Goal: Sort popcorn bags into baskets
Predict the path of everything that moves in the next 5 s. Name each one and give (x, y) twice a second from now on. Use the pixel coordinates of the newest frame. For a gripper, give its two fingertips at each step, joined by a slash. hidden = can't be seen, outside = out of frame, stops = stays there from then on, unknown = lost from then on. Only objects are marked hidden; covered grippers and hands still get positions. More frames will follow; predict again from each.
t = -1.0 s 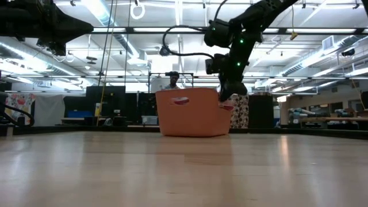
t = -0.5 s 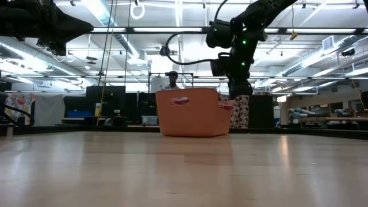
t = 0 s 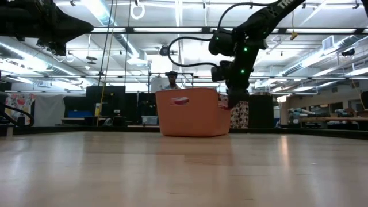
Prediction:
robot's left gripper: (93, 27)/(92, 26) (93, 27)/(92, 26) (93, 27)/(92, 26) (93, 27)/(92, 26) (93, 27)/(92, 26) (93, 26)/(92, 25) (93, 30)/(92, 29) (93, 33)/(92, 32) (92, 33)/(92, 33) (88, 12)/(88, 12) (86, 5)/(86, 5)
robot's right gripper: (229, 108)/(229, 104) (210, 106)/(210, 103) (221, 94)/(221, 91) (218, 109)/(218, 106) (220, 104)/(220, 100) (238, 99)/(239, 97) (240, 71)/(241, 73) (251, 48)/(250, 52) (264, 53)/(262, 57) (262, 52)/(261, 56) (261, 50)/(261, 54)

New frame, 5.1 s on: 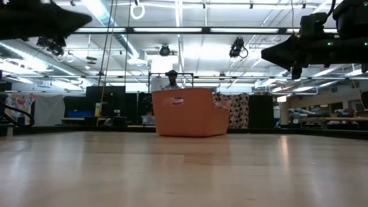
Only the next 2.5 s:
robot's left gripper: (90, 14)/(89, 13) (97, 32)/(96, 31) (97, 48)/(97, 47) stops

